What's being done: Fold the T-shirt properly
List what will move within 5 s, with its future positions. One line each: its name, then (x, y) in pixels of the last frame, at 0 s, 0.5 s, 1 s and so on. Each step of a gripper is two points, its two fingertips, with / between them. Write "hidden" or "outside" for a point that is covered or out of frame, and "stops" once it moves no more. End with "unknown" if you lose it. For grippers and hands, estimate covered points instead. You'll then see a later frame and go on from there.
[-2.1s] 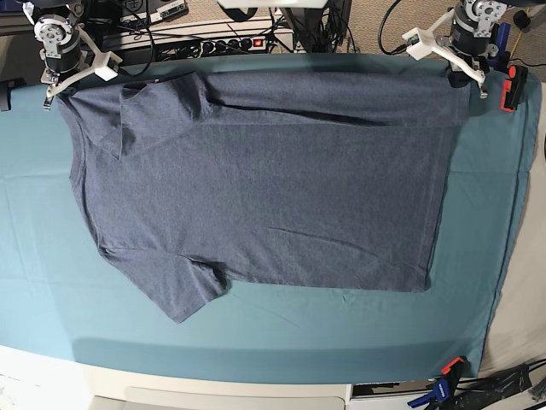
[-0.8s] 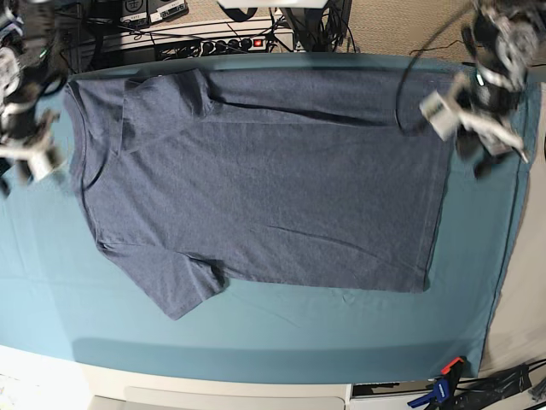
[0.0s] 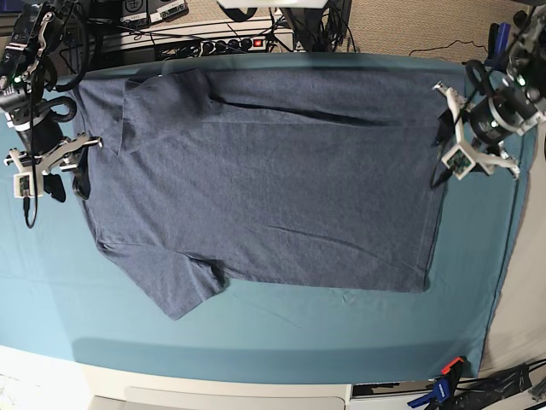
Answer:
robot's left gripper: (458, 168)/(441, 149) (430, 160)/(413, 143) (448, 191)/(427, 178) (448, 206)/(430, 195) (418, 246)/(401, 235) (437, 319)/(423, 316) (430, 301)/(419, 305) (439, 260)/(426, 263) (437, 262)/(423, 264) (429, 264)/(415, 266) (423, 263)/(410, 266)
robot's right gripper: (89, 189)/(68, 192) (102, 173)/(81, 174) (70, 153)/(50, 152) (70, 162)/(50, 160) (92, 220)/(75, 217) (119, 313)/(102, 312) (159, 301)/(142, 301) (170, 279)/(152, 280) stops

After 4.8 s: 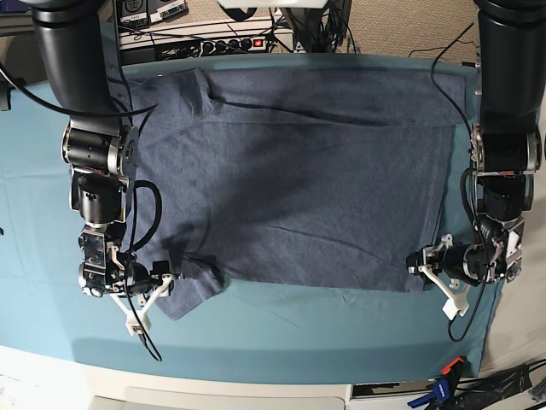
robot's left gripper: (423, 263)/(410, 266) (414, 271)/(413, 271) (415, 273)/(414, 274) (414, 274)/(413, 274) (407, 274)/(406, 274) (410, 276)/(409, 276) (423, 275)/(422, 276) (423, 275)/(422, 276) (423, 275)/(422, 276) (421, 271)/(420, 271) (407, 266)/(407, 266)
robot's right gripper: (171, 275)/(153, 276) (171, 276)/(153, 277) (165, 278)/(153, 279) (127, 297)/(108, 290) (137, 267)/(119, 260) (138, 265)/(119, 259) (115, 260)/(95, 254) (133, 260)/(114, 255) (130, 258)/(124, 256) (130, 251)/(129, 251) (118, 239)/(117, 239)

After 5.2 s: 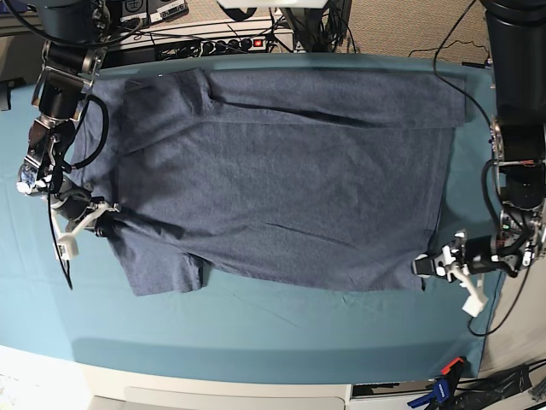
blue-grey T-shirt: (263, 177) (262, 167) (262, 156) (261, 148) (260, 144) (260, 140) stops
robot's left gripper: (413, 270)/(412, 270) (434, 259)/(434, 259) (432, 230)/(431, 230) (433, 210)/(433, 210) (441, 206)/(440, 206) (438, 182)/(437, 182) (443, 176)/(442, 176) (442, 168)/(441, 168) stops
robot's right gripper: (114, 228)/(113, 228) (117, 221)/(116, 221) (121, 215)/(120, 215) (97, 192)/(96, 192) (92, 180)/(91, 180) (85, 179)/(84, 179) (88, 167)/(87, 167) (91, 161)/(90, 162) (93, 152)/(92, 152) (93, 150)/(92, 150) (96, 151)/(83, 154)

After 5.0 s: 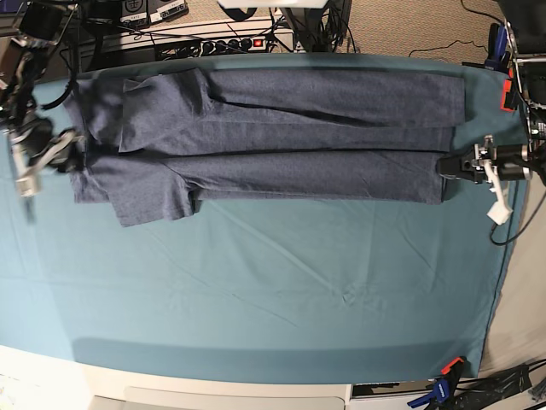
robot's left gripper: (444, 171)/(438, 171) (447, 185)/(440, 181) (436, 196)/(427, 185) (460, 213)/(450, 203) (471, 219)/(461, 210) stops
robot's right gripper: (93, 153)/(80, 156) (45, 201)/(32, 200) (60, 207)/(47, 205) (94, 235)/(85, 230) (122, 221)/(113, 216) (149, 220)/(141, 214) (146, 213)/(143, 211) (131, 214)/(130, 214) (149, 188)/(148, 188) (152, 162)/(151, 163) (155, 136)/(154, 136)

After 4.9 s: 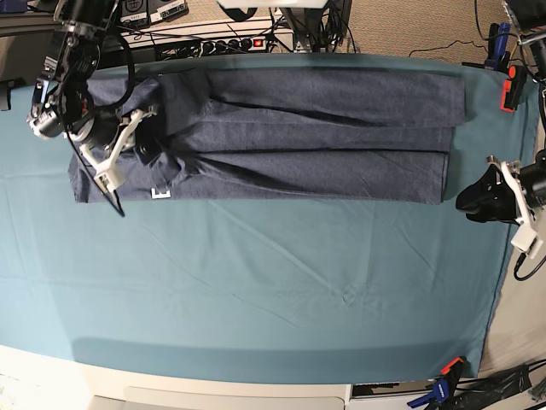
robot's left gripper: (471, 215)/(461, 207) (471, 215)/(461, 207) (497, 242)/(487, 235) (544, 262)/(535, 257) outside/(535, 256) outside/(535, 256) (544, 254)/(533, 249) (544, 255)/(533, 249) (544, 255)/(533, 249) outside/(535, 247) (497, 181)/(483, 177)
robot's right gripper: (154, 143)/(153, 144) (157, 124)/(156, 124) (156, 116)/(155, 116) (159, 117)/(158, 118) (175, 112)/(166, 119) (167, 137)/(167, 137) (172, 157)/(172, 157) (176, 115)/(176, 115) (163, 100)/(163, 100) (181, 104)/(174, 112) (190, 150)/(181, 157)

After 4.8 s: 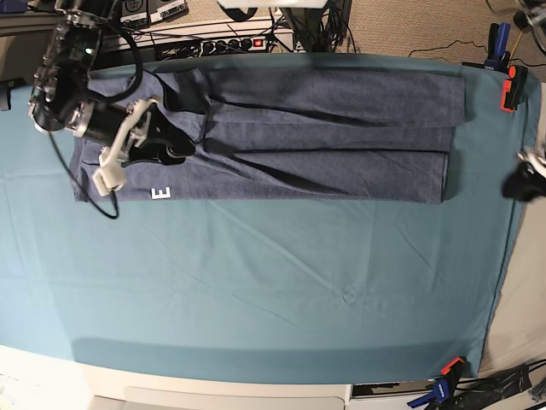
robot's left gripper: (528, 207)/(515, 204) (465, 163)/(451, 159) (471, 150)/(458, 147) outside outside outside outside (530, 263)/(533, 273) (514, 255)/(513, 265) (475, 202)/(471, 210) (493, 156)/(487, 161)
robot's right gripper: (193, 139)/(185, 147) (190, 150)/(180, 158) (190, 150)/(180, 157) (189, 150)/(179, 157) (186, 148)/(176, 156) (183, 129)/(173, 136) (183, 129)/(173, 136) (182, 132)/(171, 138) stops

